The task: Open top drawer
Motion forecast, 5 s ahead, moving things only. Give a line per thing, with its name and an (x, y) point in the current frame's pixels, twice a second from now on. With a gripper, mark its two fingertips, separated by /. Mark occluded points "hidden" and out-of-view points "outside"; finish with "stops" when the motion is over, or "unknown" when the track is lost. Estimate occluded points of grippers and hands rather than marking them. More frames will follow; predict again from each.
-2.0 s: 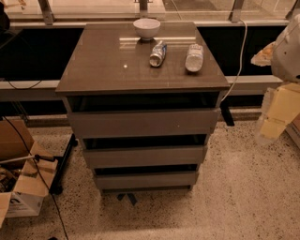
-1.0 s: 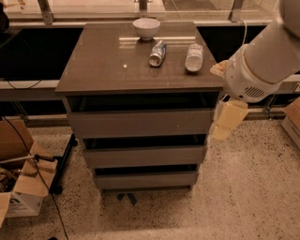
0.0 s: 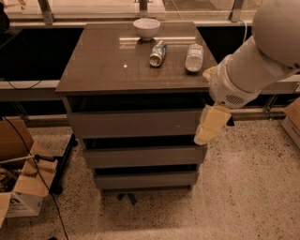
robot gripper with yellow fingers: (203, 74)/(199, 142) (200, 74)/(187, 131) (200, 82)/(183, 131) (199, 90)/(181, 135) (193, 94)/(175, 136) (186, 98)/(170, 137) (183, 102)/(166, 141) (179, 112)/(167, 140) (174, 115)/(168, 129) (185, 97)/(166, 130) (185, 95)/(165, 131)

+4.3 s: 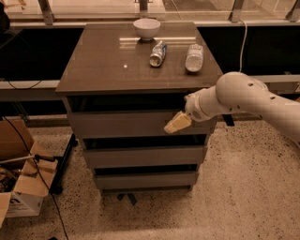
robot gripper with yellow fingers: (185, 98)/(167, 130) (185, 96)/(165, 131) (182, 97)/(163, 133) (181, 101)/(162, 135) (183, 106)/(165, 133) (182, 110)/(174, 123) (182, 112)/(177, 120) (183, 111)/(174, 124) (184, 117)/(167, 139) (184, 123)/(163, 151) (181, 123)/(161, 152)

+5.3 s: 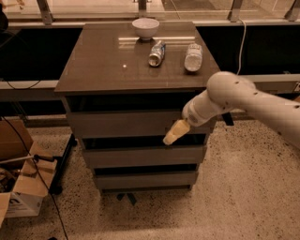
robot gripper with yellow fingers: (183, 106)/(166, 142) (183, 99)/(170, 135) (182, 96)/(173, 130) (180, 97)/(173, 128) (177, 99)/(171, 122) (171, 105)/(168, 120) (170, 107)/(164, 130) (177, 101)/(165, 136) (178, 102)/(165, 140) (177, 106)/(167, 135) (178, 116)/(173, 133)

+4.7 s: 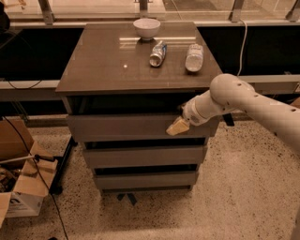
grey top drawer: (143, 119) (143, 124) (144, 126) (144, 127) (144, 127) (144, 128) (144, 130) (144, 131) (144, 134) (145, 135) (145, 137)
robot gripper with yellow fingers: (178, 108)/(169, 132) (178, 120)/(175, 133) (178, 124)/(177, 134) (180, 123)/(178, 135) (184, 121)/(178, 139) (190, 118)/(176, 151) (194, 121)/(176, 157) (194, 128)/(179, 157) (191, 136)/(183, 152) (197, 135)/(182, 164) (206, 138)/(185, 173)

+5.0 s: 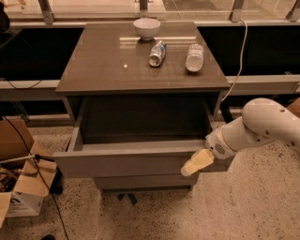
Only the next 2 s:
robot gripper with yellow fingers: (206, 138)/(185, 173) (199, 136)/(184, 170) (197, 140)/(189, 171) (197, 148)/(196, 173) (198, 155)/(204, 176)

